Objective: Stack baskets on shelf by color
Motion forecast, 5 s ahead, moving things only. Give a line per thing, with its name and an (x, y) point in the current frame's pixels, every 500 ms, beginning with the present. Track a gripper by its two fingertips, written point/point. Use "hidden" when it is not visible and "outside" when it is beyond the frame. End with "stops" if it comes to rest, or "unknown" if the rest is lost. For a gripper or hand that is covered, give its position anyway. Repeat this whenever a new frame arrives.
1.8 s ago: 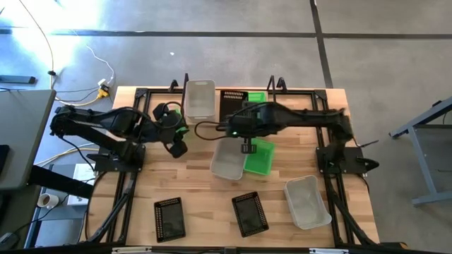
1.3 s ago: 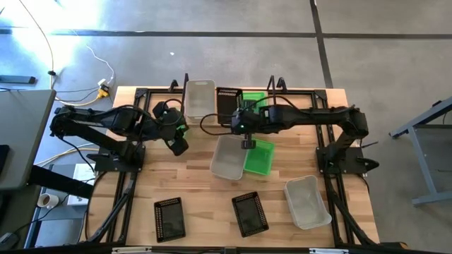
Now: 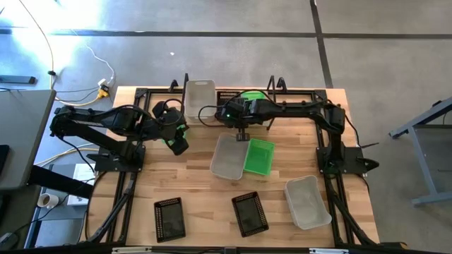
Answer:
robot's left gripper: (186, 123)/(188, 127) (186, 123)/(188, 127) (186, 123)/(188, 127) (187, 127)/(189, 131) (187, 140)/(189, 147) (175, 155)/(177, 162) (188, 168)/(186, 177) (207, 166)/(205, 175) (219, 165)/(216, 173) (220, 173)/(217, 180) (219, 175)/(217, 181)
robot's right gripper: (237, 121)/(237, 121) (237, 120)/(237, 119) (237, 123)/(237, 120) (240, 125)/(241, 122) (241, 135)/(242, 132) (240, 145)/(242, 142) (242, 163)/(244, 160) (255, 141)/(258, 139) (262, 116)/(265, 114) stops

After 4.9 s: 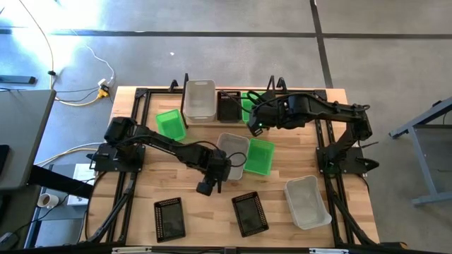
translucent white basket: (230, 157) (231, 159) (227, 159) (216, 129) (205, 100) (198, 84) (198, 89) (200, 92) (199, 94) stops
robot's left gripper: (219, 174)/(216, 181) (217, 178)/(217, 179) (214, 179)/(214, 179) (205, 160)/(205, 160) (198, 126)/(198, 126) (193, 109)/(193, 109) (192, 111)/(192, 111) (192, 113)/(192, 113) stops

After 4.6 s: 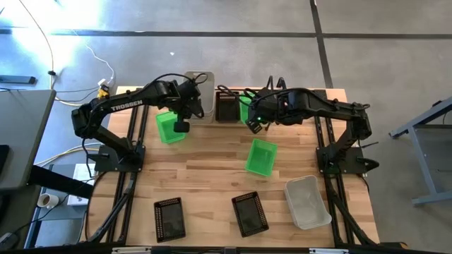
black perforated basket: (250, 214) (250, 214) (250, 214) (250, 214) (250, 214) (250, 214) (250, 214) (250, 214) (250, 214) (246, 215) (234, 202)
robot's left gripper: (191, 114)/(191, 114) (190, 111)/(190, 116) (193, 105)/(193, 113) (195, 99)/(196, 106) (188, 111)/(189, 117) (188, 116)/(188, 123) (188, 116)/(188, 123) (187, 115)/(188, 121) stops
robot's right gripper: (260, 110)/(262, 108) (260, 110)/(262, 108) (260, 110)/(262, 108) (258, 125)/(261, 122) (259, 155)/(262, 153) (255, 195)/(256, 192) (257, 220)/(257, 213) (256, 236)/(255, 228) (257, 236)/(255, 229) (253, 235)/(253, 234) (237, 223)/(237, 223)

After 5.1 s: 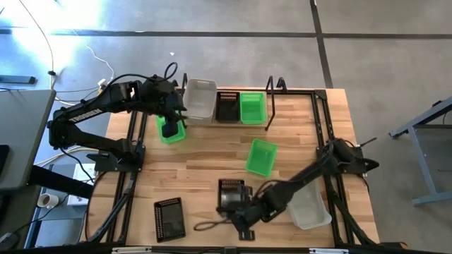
black perforated basket: (232, 198) (225, 153) (225, 126) (226, 117) (227, 108) (228, 99) (228, 101) (229, 103) stops
robot's left gripper: (186, 111)/(187, 117) (185, 106)/(186, 113) (184, 106)/(185, 113) (183, 104)/(184, 111) (182, 99)/(184, 106) (180, 97)/(182, 103) (179, 94)/(181, 101) (178, 94)/(181, 100) (178, 94)/(181, 101) (174, 109)/(176, 114) (167, 126)/(171, 131)
robot's right gripper: (234, 216)/(234, 216) (225, 173)/(225, 173) (227, 145)/(227, 145) (240, 128)/(240, 128) (234, 114)/(234, 114) (230, 115)/(230, 115) (229, 118)/(229, 118) (229, 117)/(229, 117) (229, 117)/(229, 113) (231, 112)/(232, 107) (231, 111)/(233, 106)

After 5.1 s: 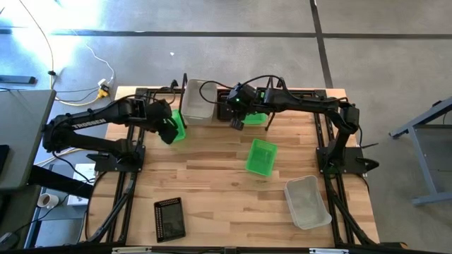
green plastic basket: (170, 126) (170, 126) (170, 126) (170, 127) (169, 128) (168, 130) (162, 122) (155, 105) (162, 100) (180, 111) (196, 129)
robot's left gripper: (165, 126)/(170, 130) (154, 126)/(160, 128) (156, 124)/(162, 124) (154, 126)/(159, 125) (154, 128)/(158, 127) (157, 126)/(157, 126) (153, 119)/(153, 119) (146, 97)/(146, 97) (150, 90)/(150, 90) (171, 103)/(171, 103) (188, 121)/(188, 121)
robot's right gripper: (231, 112)/(233, 107) (230, 121)/(231, 116) (231, 119)/(232, 114) (231, 119)/(232, 113) (231, 119)/(232, 113) (230, 122)/(230, 117) (227, 132)/(228, 127) (225, 149)/(226, 143) (215, 160)/(215, 154) (211, 160)/(211, 154) (210, 167)/(209, 161)

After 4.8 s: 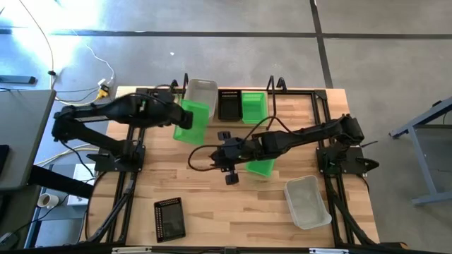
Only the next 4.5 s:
green plastic basket: (192, 122) (202, 138) (210, 144) (214, 143) (217, 143) (221, 143) (231, 137) (247, 119) (255, 108) (257, 101)
robot's left gripper: (182, 113)/(182, 113) (192, 130)/(192, 130) (201, 136)/(201, 136) (207, 137)/(207, 137) (206, 137)/(208, 137) (205, 138)/(211, 141) (200, 126)/(206, 130) (195, 115)/(199, 120) (193, 109)/(198, 114) (191, 104)/(196, 108)
robot's right gripper: (210, 164)/(209, 158) (210, 168)/(209, 162) (211, 171)/(210, 165) (216, 166)/(215, 161) (216, 161)/(216, 161) (219, 160)/(219, 160) (225, 159)/(225, 159) (239, 142)/(239, 142) (258, 113)/(258, 113) (257, 111)/(257, 111)

